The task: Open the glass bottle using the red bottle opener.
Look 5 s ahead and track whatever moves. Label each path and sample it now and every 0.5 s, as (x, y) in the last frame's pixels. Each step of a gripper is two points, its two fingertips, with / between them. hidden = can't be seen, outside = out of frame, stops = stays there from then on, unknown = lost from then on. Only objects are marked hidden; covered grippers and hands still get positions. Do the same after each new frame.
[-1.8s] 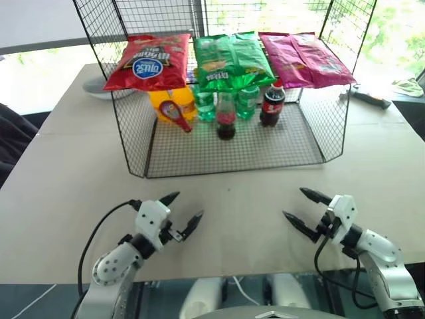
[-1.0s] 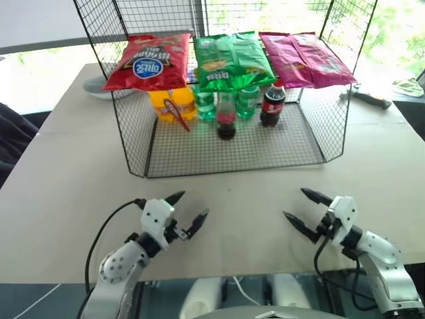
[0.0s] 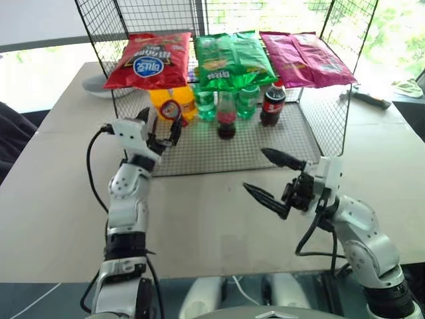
red bottle opener: (173, 112) (174, 110) (177, 106) (184, 103) (206, 119) (236, 154) (248, 174) (250, 179) (259, 172) (279, 150) (292, 129)
left gripper: (148, 107)/(181, 114) (159, 111)/(175, 114) (168, 111)/(173, 111) (174, 109)/(179, 110) (195, 125)/(198, 127) (224, 156)/(227, 158) (236, 172)/(239, 174) (239, 175)/(241, 178) (235, 164)/(242, 169) (220, 132)/(237, 142) (210, 103)/(234, 117)
right gripper: (261, 150)/(243, 183) (261, 148)/(242, 182) (260, 147)/(241, 180) (262, 146)/(242, 179) (265, 147)/(245, 176) (261, 163)/(244, 186) (256, 180)/(242, 206) (253, 192)/(246, 207) (259, 187)/(257, 193) (277, 163)/(274, 167) (290, 141)/(285, 144)

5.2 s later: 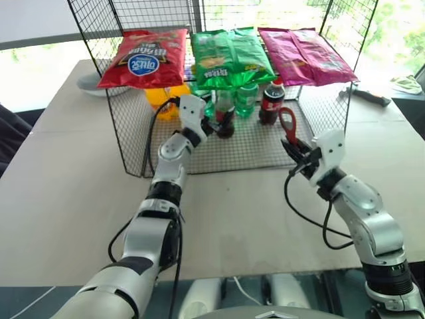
glass cola bottle: (225, 112) (224, 112) (224, 114) (221, 115) (219, 116) (220, 129) (224, 147) (235, 165) stops
metal bottle cap: hidden hidden hidden hidden hidden (216, 102) (220, 121) (232, 140) (237, 140) (240, 140) (241, 140)
left gripper: (212, 98)/(234, 110) (218, 97)/(238, 106) (218, 102)/(238, 113) (215, 102)/(236, 112) (212, 102)/(234, 111) (213, 119)/(236, 128) (218, 134)/(241, 146) (230, 150)/(253, 167) (232, 143)/(255, 165) (234, 136)/(258, 162) (236, 134)/(259, 161)

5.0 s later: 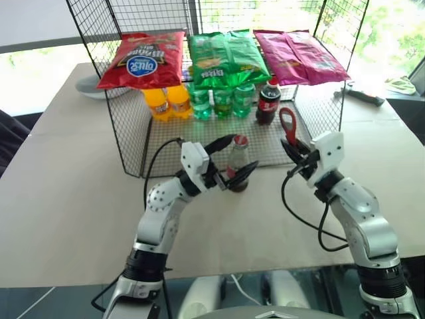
red bottle opener: (289, 126) (286, 125) (279, 127) (266, 130) (253, 139) (249, 140) (249, 135) (251, 133) (254, 132) (257, 132) (259, 132)
glass cola bottle: (238, 165) (238, 165) (240, 164) (241, 164) (240, 164) (238, 164) (239, 163) (240, 163) (243, 162) (245, 161) (246, 161)
metal bottle cap: (241, 140) (240, 140) (244, 139) (246, 138) (243, 138) (240, 137) (239, 135) (242, 135) (244, 134) (248, 134) (250, 133)
left gripper: (236, 134)/(259, 161) (236, 140)/(255, 156) (239, 140)/(255, 153) (241, 140)/(254, 151) (239, 140)/(251, 151) (237, 139)/(249, 149) (235, 137)/(249, 147) (237, 136)/(251, 146) (240, 136)/(253, 146) (242, 136)/(255, 146) (244, 136)/(257, 146)
right gripper: (286, 136)/(280, 139) (284, 136)/(278, 139) (278, 137)/(272, 140) (270, 137)/(264, 140) (261, 136)/(258, 141) (258, 131)/(255, 137) (256, 122)/(255, 128) (258, 119)/(256, 124) (261, 116)/(259, 121) (262, 113)/(261, 119) (263, 112)/(262, 118)

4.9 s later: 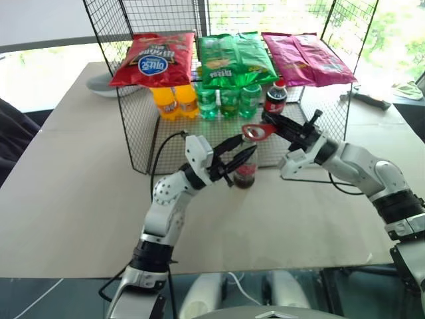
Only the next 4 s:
red bottle opener: (259, 132) (259, 132) (263, 126) (268, 120) (272, 114) (280, 135) (291, 160) (292, 169) (292, 171)
metal bottle cap: (250, 134) (250, 133) (225, 135) (193, 137) (161, 139) stops
left gripper: (244, 136)/(257, 146) (244, 136)/(257, 146) (243, 136)/(257, 147) (241, 136)/(257, 150) (240, 136)/(256, 152) (233, 144)/(252, 167) (225, 156)/(244, 181) (195, 181)/(216, 202) (177, 197)/(199, 214)
right gripper: (263, 112)/(262, 118) (264, 111)/(262, 117) (268, 111)/(266, 117) (273, 111)/(270, 117) (279, 111)/(275, 118) (284, 137)/(279, 142) (289, 169)/(284, 172) (312, 183)/(295, 196) (323, 193)/(301, 213)

